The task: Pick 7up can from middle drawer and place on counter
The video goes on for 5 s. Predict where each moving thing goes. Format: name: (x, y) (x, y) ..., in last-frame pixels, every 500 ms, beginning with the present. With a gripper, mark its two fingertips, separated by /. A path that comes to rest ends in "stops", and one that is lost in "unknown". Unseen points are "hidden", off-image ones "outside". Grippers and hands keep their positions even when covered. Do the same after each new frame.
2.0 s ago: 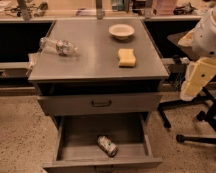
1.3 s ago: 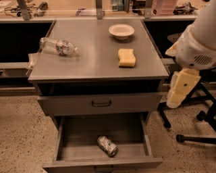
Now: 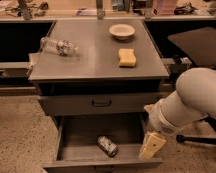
robot gripper with yellow fingers: (143, 157)/(145, 107) (131, 163)/(130, 116) (114, 172)/(114, 131) (109, 172)/(112, 136) (108, 172)/(112, 134) (109, 164)/(114, 130) (109, 155)/(114, 129) (108, 152)/(113, 133) (106, 150)/(112, 135) (106, 150)/(112, 137) (106, 149)/(111, 137)

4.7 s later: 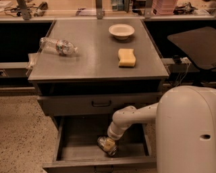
silver 7up can: (107, 146) (107, 144) (106, 142) (107, 137) (109, 133) (109, 124) (108, 110) (106, 93) (102, 72) (99, 55) (98, 52)
robot gripper with yellow fingers: (106, 150)/(111, 138) (106, 149)/(110, 137) (106, 148)/(109, 137) (108, 144)/(109, 131) (110, 140)/(110, 126) (111, 132)/(109, 117) (111, 117)/(108, 102) (109, 100)/(106, 85) (105, 79)/(103, 65) (100, 62)/(102, 49) (96, 57)/(102, 47)

